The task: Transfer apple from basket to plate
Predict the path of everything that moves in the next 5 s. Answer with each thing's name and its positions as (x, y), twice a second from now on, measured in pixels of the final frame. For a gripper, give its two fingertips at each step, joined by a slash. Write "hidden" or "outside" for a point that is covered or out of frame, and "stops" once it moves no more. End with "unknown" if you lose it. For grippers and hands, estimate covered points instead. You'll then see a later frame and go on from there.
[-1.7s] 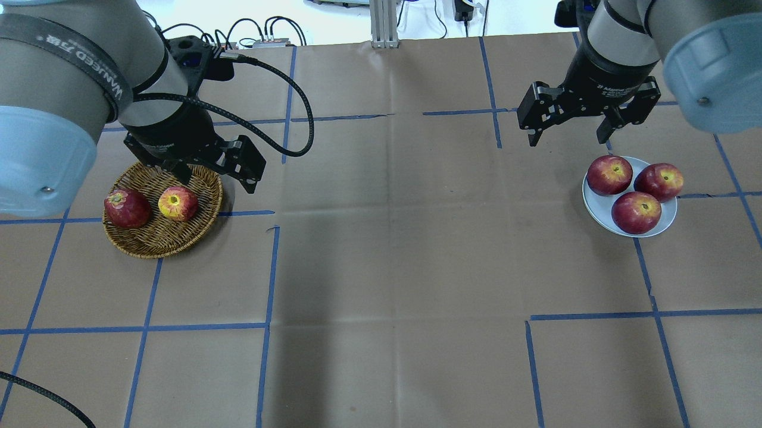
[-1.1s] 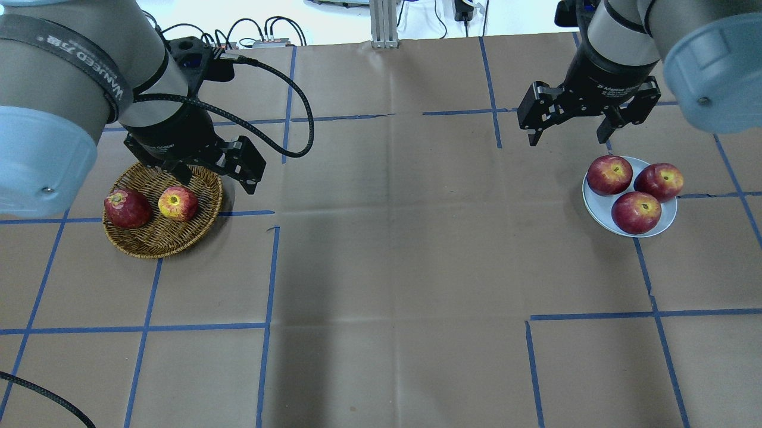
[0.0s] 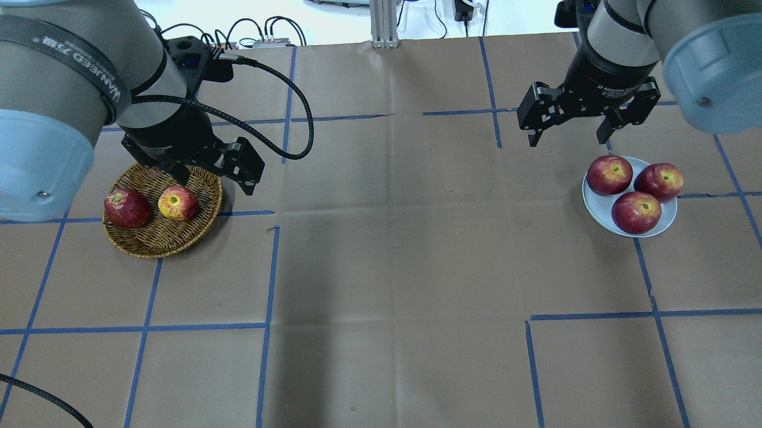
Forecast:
red-yellow apple: (177, 203) hidden hidden (177, 203) (177, 203) (177, 203) (178, 202) (185, 192) (229, 179) (307, 178) (362, 184)
robot's left gripper: (191, 188)/(250, 197) (192, 223)/(247, 236) (172, 224)/(215, 240) (144, 211)/(178, 228) (150, 196)/(182, 212) (159, 198)/(189, 213) (168, 205)/(193, 218) (176, 195)/(194, 205) (215, 179)/(236, 189) (304, 181)/(327, 186) (376, 191)/(399, 197)

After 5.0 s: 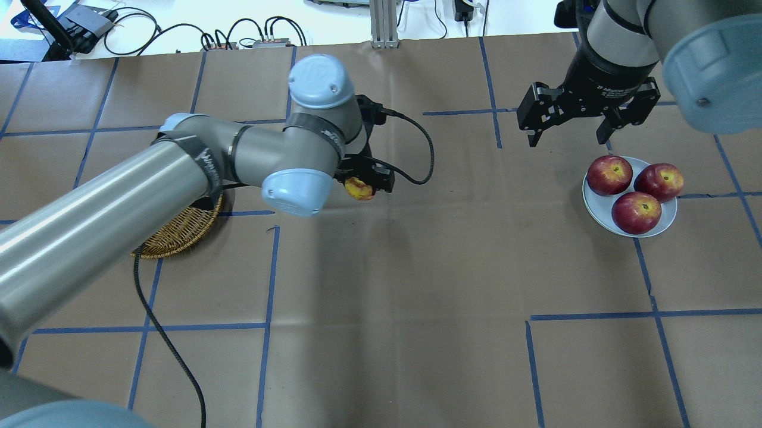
red-yellow apple: (361, 183) (382, 191) (396, 196) stops
robot's left gripper: (374, 190)/(397, 196) (382, 198)/(405, 204) (376, 195)/(408, 204) (371, 178)/(411, 189) (329, 154)/(373, 168) (221, 150)/(269, 167) (169, 163)/(227, 177) (174, 171)/(232, 182) stops
robot's right gripper: (534, 140)/(597, 138) (534, 140)/(597, 138) (534, 140)/(597, 138) (534, 140)/(597, 138) (533, 138)/(596, 136) (531, 132)/(595, 130) (481, 126)/(541, 126) (394, 149)/(446, 152) (373, 176)/(419, 177) (376, 191)/(418, 193) (378, 199)/(416, 200)

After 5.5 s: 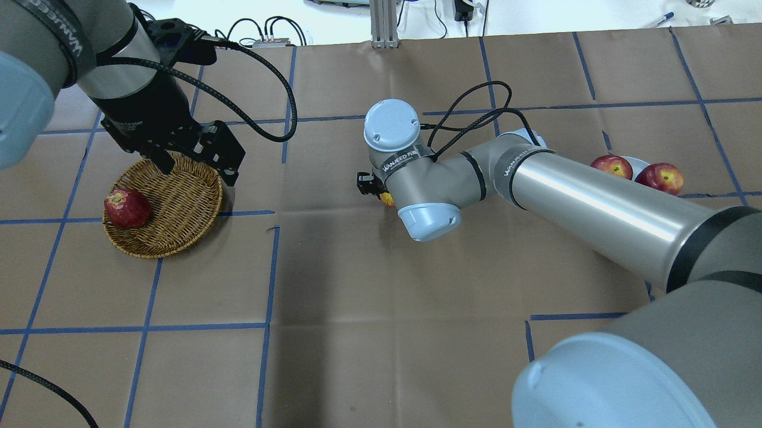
red-yellow apple: (396, 196) (423, 166) (559, 148) (656, 143) (658, 156) (655, 167) (654, 173) stops
robot's right gripper: (385, 189)/(410, 191) (423, 164)/(451, 164) (539, 151)/(568, 147) (636, 156)/(662, 149) (639, 170)/(664, 163) (634, 181)/(659, 174) (638, 182)/(665, 175) (645, 157)/(690, 146) (622, 131)/(675, 123) (560, 153)/(622, 152) (533, 163)/(597, 162)

